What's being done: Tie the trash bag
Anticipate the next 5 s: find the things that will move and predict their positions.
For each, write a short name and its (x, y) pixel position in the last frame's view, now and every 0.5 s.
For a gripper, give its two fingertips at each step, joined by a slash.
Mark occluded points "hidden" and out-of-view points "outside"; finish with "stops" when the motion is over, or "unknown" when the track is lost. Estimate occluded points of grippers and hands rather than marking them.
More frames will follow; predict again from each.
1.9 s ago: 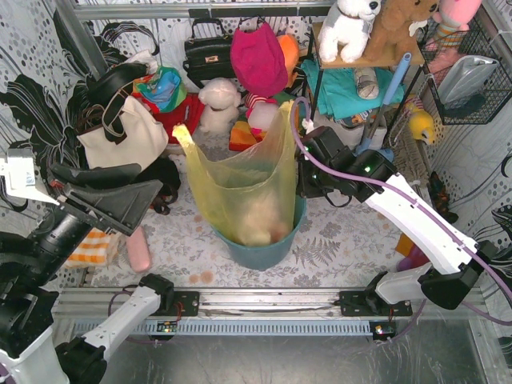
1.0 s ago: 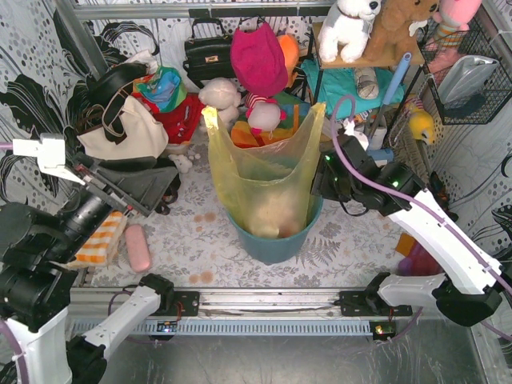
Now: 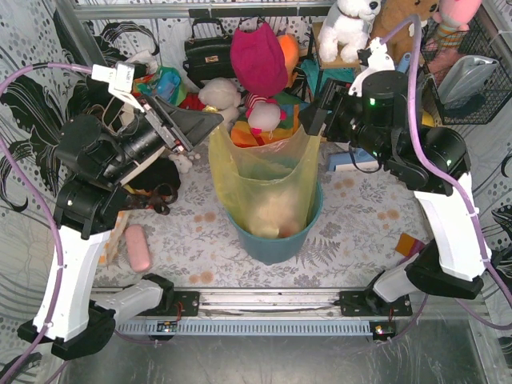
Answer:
yellow trash bag: (266, 184) (266, 183) (262, 178) (267, 187) (264, 186) (263, 186) (264, 186) (265, 187) (267, 190) (267, 193) (266, 194)
robot's left gripper: (204, 112)/(218, 115) (211, 111)/(214, 112) (208, 97)/(208, 97) (206, 128)/(206, 128) (188, 112)/(188, 112) (166, 101)/(178, 116) (211, 82)/(217, 95) (268, 124)/(277, 140) (293, 148)/(309, 178) (299, 144)/(318, 180) (303, 137)/(321, 166)
robot's right gripper: (303, 113)/(324, 116) (317, 107)/(318, 107) (301, 93)/(301, 93) (330, 122)/(330, 122) (322, 99)/(322, 99) (317, 117)/(317, 117) (318, 115)/(318, 115) (318, 115)/(318, 115) (316, 122)/(316, 122) (310, 139)/(310, 139) (308, 144)/(308, 144)

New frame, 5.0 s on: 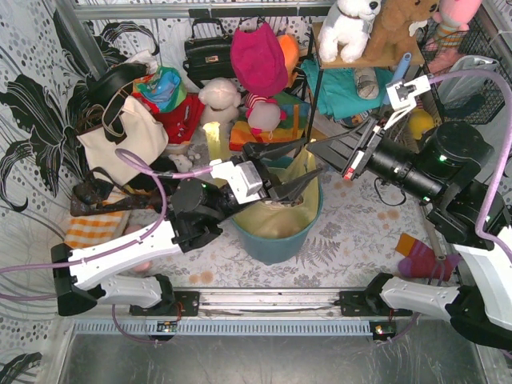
robot's left gripper: (304, 138)/(322, 166) (314, 147)/(320, 158) (310, 141)/(317, 150) (315, 142)/(315, 142) (305, 165)/(305, 165) (304, 182)/(304, 182) (305, 185)/(305, 185) (307, 186)/(307, 186) (306, 174)/(306, 174) (304, 159)/(304, 159) (305, 171)/(305, 171)
robot's right gripper: (309, 144)/(309, 144) (302, 140)/(302, 140) (307, 141)/(307, 141) (308, 140)/(308, 140) (289, 125)/(296, 120) (235, 135)/(242, 123) (211, 146)/(215, 127) (205, 144)/(206, 142) (226, 124)/(226, 124) (255, 127)/(255, 127) (277, 143)/(277, 143)

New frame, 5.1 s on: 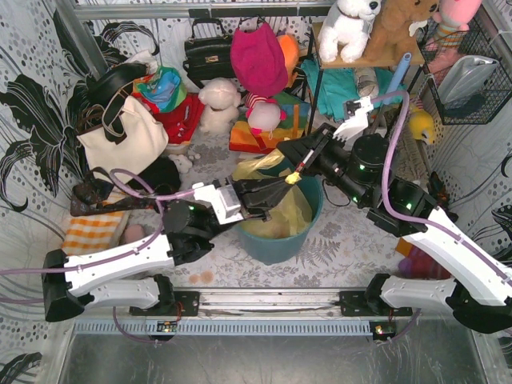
robot's left gripper: (298, 172)/(298, 172) (284, 164)/(284, 164) (271, 149)/(271, 149) (266, 144)/(266, 144) (265, 145)/(265, 145) (264, 144)/(264, 144) stops
robot's right gripper: (279, 143)/(279, 143) (280, 134)/(280, 134) (272, 159)/(272, 159) (272, 166)/(273, 165) (277, 162)/(280, 161) (277, 164)/(281, 162) (273, 155)/(280, 151) (265, 151)/(281, 144) (265, 141)/(277, 134) (270, 139)/(271, 138) (274, 147)/(274, 147)

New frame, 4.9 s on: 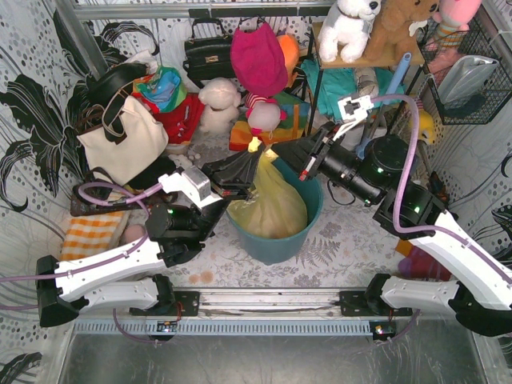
robot's left gripper: (261, 143)/(261, 143) (262, 142)/(262, 142) (262, 142)/(262, 142) (263, 142)/(263, 142) (264, 141)/(264, 141) (265, 142)/(265, 142) (265, 142)/(265, 142) (262, 143)/(262, 143) (233, 137)/(252, 152) (223, 124)/(239, 134) (244, 138)/(252, 150)
robot's right gripper: (274, 145)/(274, 145) (270, 167)/(270, 167) (266, 180)/(266, 180) (251, 186)/(251, 186) (250, 180)/(250, 180) (244, 180)/(244, 180) (245, 182)/(245, 182) (258, 173)/(258, 173) (267, 167)/(267, 167) stops

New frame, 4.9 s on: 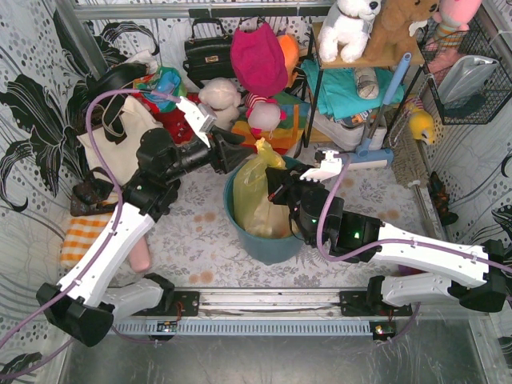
robot's left gripper: (243, 136)/(253, 147) (250, 149)/(255, 163) (258, 155)/(260, 166) (257, 167)/(257, 167) (259, 181)/(259, 181) (258, 192)/(258, 192) (248, 156)/(252, 166) (249, 146)/(258, 163) (258, 159)/(260, 169) (256, 174)/(256, 174) (253, 186)/(253, 186)
robot's right gripper: (269, 168)/(269, 168) (268, 169)/(268, 169) (267, 169)/(267, 169) (265, 169)/(265, 169) (259, 167)/(259, 167) (263, 166)/(263, 166) (263, 165)/(263, 165) (263, 166)/(263, 166) (262, 167)/(262, 167) (261, 167)/(261, 167) (249, 166)/(249, 166)

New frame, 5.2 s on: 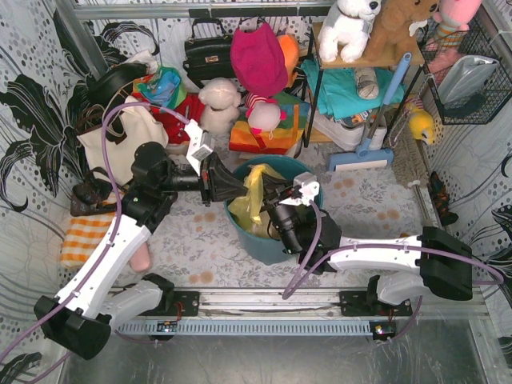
robot's left gripper: (252, 191)/(252, 191) (253, 195)/(252, 197) (255, 206)/(254, 208) (253, 209)/(251, 218) (241, 187)/(244, 199) (226, 163)/(234, 172) (234, 170)/(242, 178) (236, 171)/(244, 177) (238, 169)/(246, 175) stops
robot's right gripper: (249, 167)/(249, 167) (242, 178)/(242, 178) (241, 178)/(241, 178) (239, 180)/(239, 180) (239, 181)/(239, 181) (237, 182)/(237, 182) (235, 184)/(236, 183) (244, 187)/(252, 177) (254, 195)/(264, 185) (265, 198)/(273, 192) (270, 195)/(276, 192)

